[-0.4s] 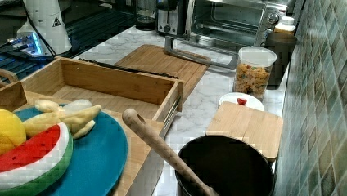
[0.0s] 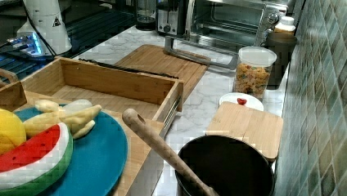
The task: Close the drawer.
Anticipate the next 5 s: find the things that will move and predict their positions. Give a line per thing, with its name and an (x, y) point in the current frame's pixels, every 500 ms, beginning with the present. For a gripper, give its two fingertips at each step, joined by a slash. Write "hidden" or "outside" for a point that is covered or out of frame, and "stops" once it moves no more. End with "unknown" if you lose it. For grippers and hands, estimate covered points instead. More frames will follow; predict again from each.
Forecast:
wooden drawer with black handle: (102, 96) (102, 96) (102, 96) (102, 96) (102, 96) (102, 96) (102, 96) (94, 103) (83, 114) (75, 123) (66, 132)
black robot gripper: outside outside outside (149, 40)/(154, 41) (147, 52)/(152, 52) (145, 63)/(150, 64) (139, 70)/(144, 71) (127, 80)/(132, 80) (114, 90)/(120, 92) (105, 100)/(111, 101) (96, 109)/(102, 111)

